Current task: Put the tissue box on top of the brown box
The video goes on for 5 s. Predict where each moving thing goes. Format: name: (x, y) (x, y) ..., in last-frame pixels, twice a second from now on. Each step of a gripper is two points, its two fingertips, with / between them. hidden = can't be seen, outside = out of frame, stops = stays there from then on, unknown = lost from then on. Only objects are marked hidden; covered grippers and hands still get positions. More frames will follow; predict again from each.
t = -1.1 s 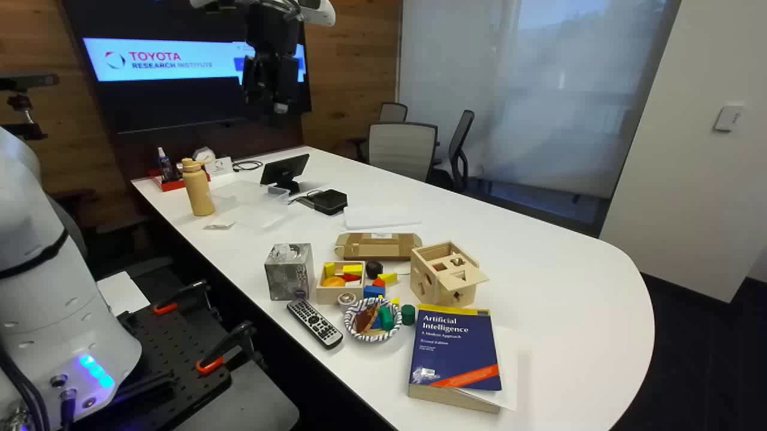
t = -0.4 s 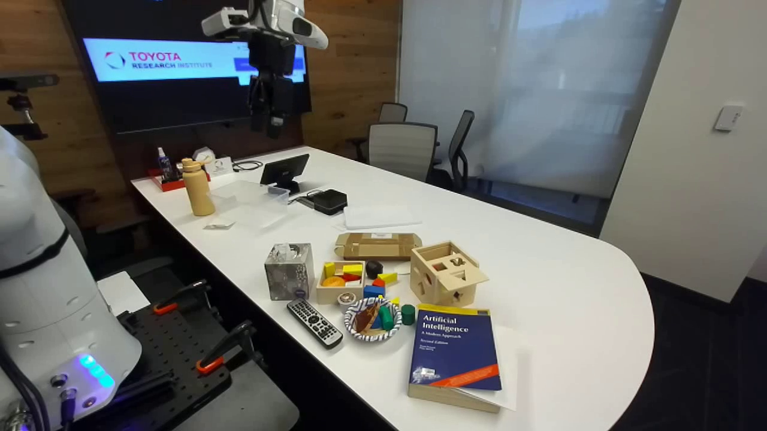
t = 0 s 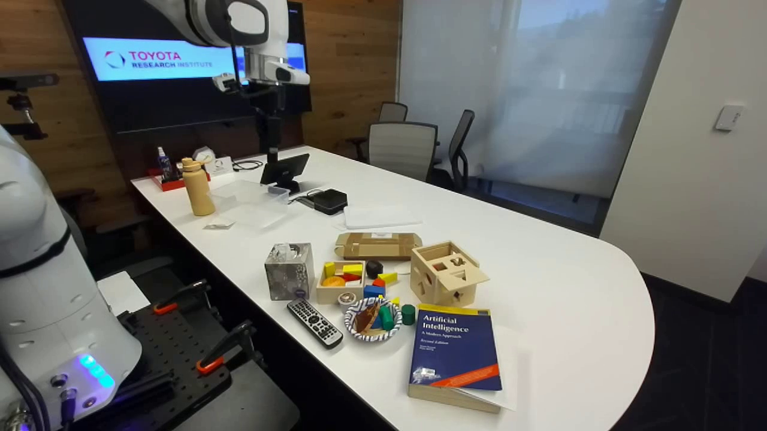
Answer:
grey tissue box: (290, 272) (290, 272) (290, 272) (292, 271) (295, 271) (300, 269) (301, 269) (302, 266) (304, 260) (323, 230) (350, 190)
gripper: (274, 163)/(266, 154) (277, 212)/(271, 199) (280, 242)/(273, 228) (286, 265)/(279, 250) (290, 272)/(284, 256) (298, 269)/(294, 252) (303, 269)/(301, 253) (306, 265)/(305, 259) (309, 259)/(309, 258) (329, 227)/(328, 226) (358, 173)/(357, 173)

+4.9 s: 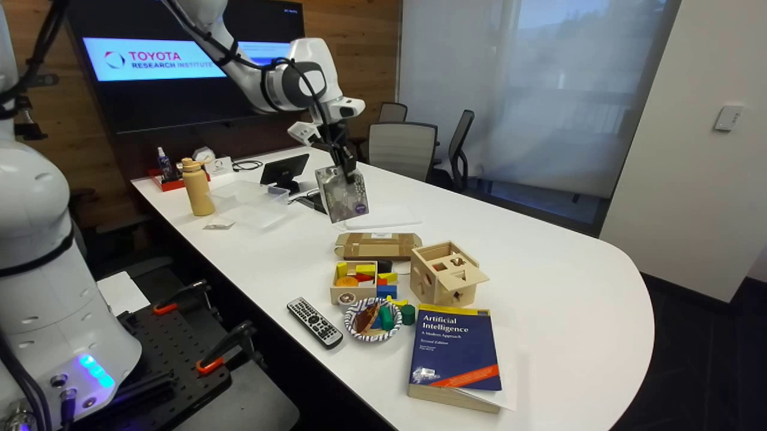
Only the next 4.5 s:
grey tissue box: (343, 194) (369, 182) (389, 194) (393, 207) (395, 217) (395, 221) stops
gripper: (351, 183)/(350, 183) (380, 169)/(379, 168) (399, 184)/(398, 184) (403, 201)/(403, 201) (405, 211)/(404, 210) (403, 216)/(402, 215) (407, 213)/(399, 206) (415, 192)/(402, 183) (407, 156)/(393, 150) (390, 139)/(374, 135)

